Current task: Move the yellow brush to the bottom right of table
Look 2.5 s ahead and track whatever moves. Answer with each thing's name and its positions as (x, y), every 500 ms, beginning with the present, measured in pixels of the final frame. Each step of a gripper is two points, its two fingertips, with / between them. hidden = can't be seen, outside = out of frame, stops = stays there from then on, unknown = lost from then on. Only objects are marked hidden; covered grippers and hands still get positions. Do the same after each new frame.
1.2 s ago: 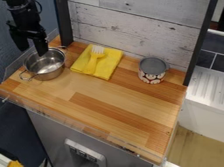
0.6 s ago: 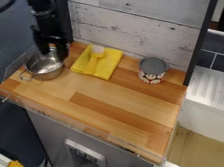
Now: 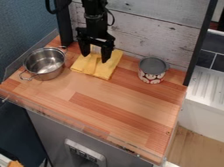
yellow brush with white bristles: (94, 60) (94, 59) (92, 56) (92, 54) (111, 77) (130, 99)
black robot gripper: (85, 56)/(104, 63) (85, 62)/(103, 67) (85, 59)/(99, 64) (86, 58)/(96, 63) (104, 81)/(115, 87) (123, 104)/(133, 110)

